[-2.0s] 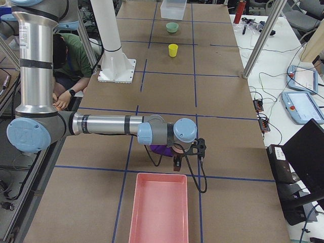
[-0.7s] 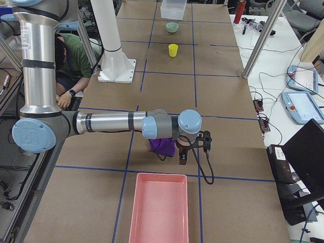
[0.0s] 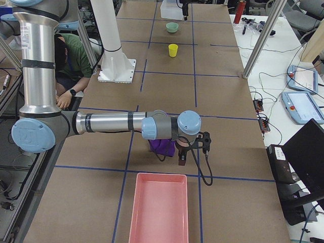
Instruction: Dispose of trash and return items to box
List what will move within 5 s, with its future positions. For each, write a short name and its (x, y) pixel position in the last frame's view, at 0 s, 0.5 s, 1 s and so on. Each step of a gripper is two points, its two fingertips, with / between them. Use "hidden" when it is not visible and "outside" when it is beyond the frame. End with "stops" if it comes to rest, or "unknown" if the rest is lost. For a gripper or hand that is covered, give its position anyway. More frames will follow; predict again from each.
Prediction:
yellow cup: (173, 50) (173, 50) (173, 50) (173, 50) (171, 50) (174, 45) (184, 31) (191, 18) (197, 6) hidden hidden
robot's left gripper: (186, 19)/(185, 23) (177, 36)/(178, 40) (176, 42)/(176, 47) (173, 46)/(173, 51) (171, 50)/(171, 51) (173, 45)/(173, 45) (184, 31)/(184, 31) (191, 17)/(191, 18) (197, 5)/(197, 6) outside/(199, 0) outside
robot's right gripper: (182, 144)/(181, 162) (182, 143)/(182, 161) (183, 143)/(183, 161) (183, 143)/(183, 160) (183, 142)/(183, 160) (184, 141)/(183, 158) (182, 136)/(182, 153) (177, 129)/(176, 144) (169, 127)/(168, 141) (162, 131)/(161, 144) (159, 135)/(159, 139)

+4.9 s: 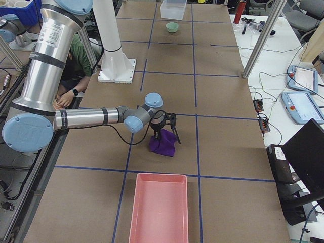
purple cloth: (164, 144) (163, 131) (163, 118) (162, 114) (162, 112) (162, 117) (162, 122) (161, 126) (160, 133) (159, 141) (159, 167)
yellow cup: hidden hidden hidden hidden (175, 1) (173, 4) (171, 8) (171, 10) stops
robot's left gripper: outside outside outside outside outside (172, 4)/(172, 4) (171, 11)/(171, 11) (171, 12)/(171, 12) (174, 9)/(173, 11) outside/(175, 2) outside
robot's right gripper: (159, 134)/(159, 141) (161, 131)/(161, 131) (163, 111)/(163, 111) (163, 100)/(163, 100) (162, 102)/(162, 102) (162, 107)/(161, 108) (161, 113)/(161, 113) (161, 114)/(161, 115) (161, 120)/(161, 121) (160, 132)/(160, 132) (156, 157)/(156, 158)

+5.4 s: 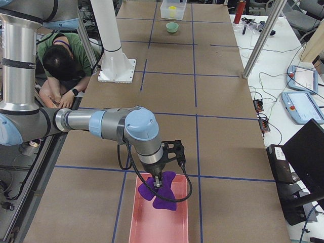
purple cloth: (159, 190) (161, 197) (162, 204) (163, 208) stops
light green bowl: (172, 27) (172, 27) (172, 27) (171, 27) (170, 27) (169, 27) (169, 21) (170, 14) (177, 5) stops
robot's left gripper: (183, 2)/(181, 5) (178, 10)/(177, 13) (176, 17)/(174, 21) (173, 24)/(172, 27) (172, 27)/(171, 29) (169, 28)/(169, 28) (167, 21)/(167, 21) (171, 16)/(171, 16) (178, 5)/(178, 5) (177, 1)/(177, 1) outside
robot's right gripper: (160, 182)/(161, 182) (160, 193)/(160, 194) (161, 179)/(163, 198) (165, 155)/(164, 176) (168, 138)/(167, 157) (170, 130)/(168, 148) (166, 133)/(165, 150) (164, 148)/(164, 165) (169, 149)/(170, 166) (176, 142)/(177, 159) (179, 139)/(180, 157)

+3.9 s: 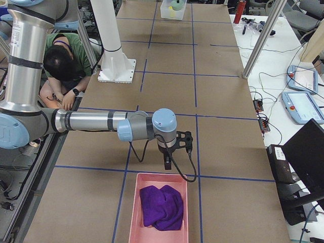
robot's left gripper: (177, 6)/(177, 6) (178, 1)/(178, 1) outside outside outside outside outside outside outside outside outside
robot's right gripper: (169, 150)/(169, 167) (176, 142)/(176, 160) (179, 140)/(179, 157) (179, 139)/(180, 156) (179, 138)/(180, 156) (179, 138)/(180, 156) (179, 139)/(180, 156) (179, 140)/(179, 157) (177, 141)/(178, 158) (176, 145)/(176, 163) (176, 146)/(175, 164)

